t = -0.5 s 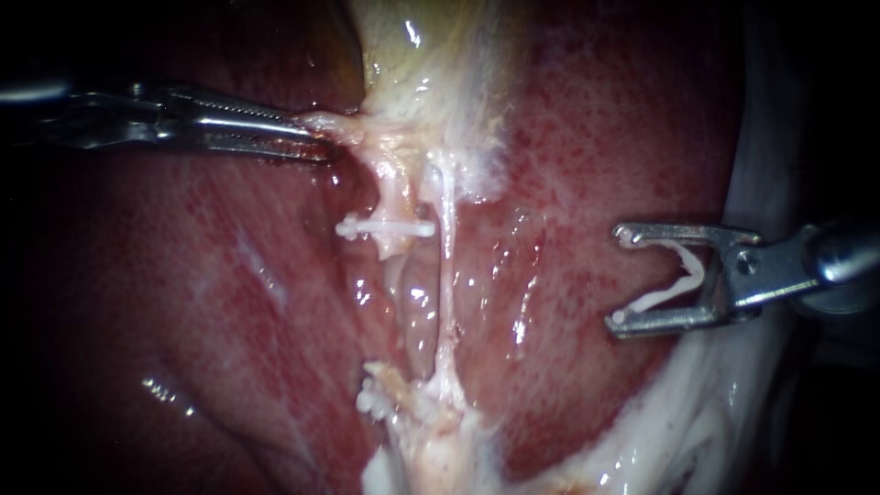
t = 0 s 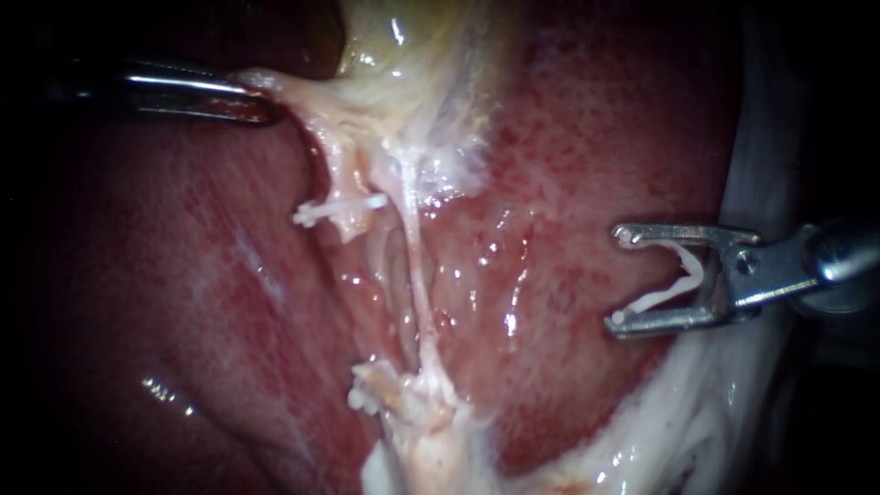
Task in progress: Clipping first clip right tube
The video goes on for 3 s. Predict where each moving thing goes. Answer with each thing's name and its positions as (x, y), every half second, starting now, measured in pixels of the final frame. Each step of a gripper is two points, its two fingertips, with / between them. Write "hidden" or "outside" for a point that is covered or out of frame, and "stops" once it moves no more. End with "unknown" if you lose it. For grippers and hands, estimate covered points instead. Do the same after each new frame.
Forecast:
white surgical clip: (663, 276) (593, 296) (524, 316) (467, 331) (434, 341) (426, 345) (418, 350)
right gripper: (615, 234)/(608, 326) (547, 257)/(539, 345) (479, 280)/(470, 365) (423, 299)/(414, 380) (389, 313)/(383, 384) (377, 329)/(375, 379) (365, 345)/(366, 375)

